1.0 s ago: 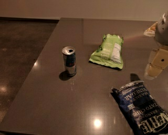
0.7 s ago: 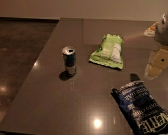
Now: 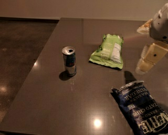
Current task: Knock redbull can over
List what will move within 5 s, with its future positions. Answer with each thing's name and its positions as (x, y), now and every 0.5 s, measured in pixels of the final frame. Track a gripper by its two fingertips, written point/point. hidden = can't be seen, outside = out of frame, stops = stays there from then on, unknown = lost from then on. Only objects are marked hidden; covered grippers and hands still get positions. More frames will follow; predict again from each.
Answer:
blue and silver Red Bull can: (70, 61) (70, 61) (70, 61) (70, 61) (70, 61) (70, 62) (69, 62) (73, 60) (79, 56) (83, 63) (84, 67)
robot gripper: (139, 73)/(138, 31) (113, 66)/(117, 27) (85, 64)/(94, 30) (73, 69)/(82, 36) (63, 73)/(74, 39) (60, 71)/(69, 43) (61, 64)/(66, 49) (65, 61)/(69, 47) (71, 59)/(72, 44) (76, 68)/(76, 52) (77, 75)/(78, 59)

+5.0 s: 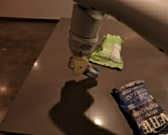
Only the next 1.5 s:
blue and silver Red Bull can: (84, 67) (81, 71) (77, 75) (71, 81)
robot gripper: (77, 75)/(78, 59) (76, 80)/(76, 64) (75, 85)/(74, 69) (78, 96)/(70, 64)

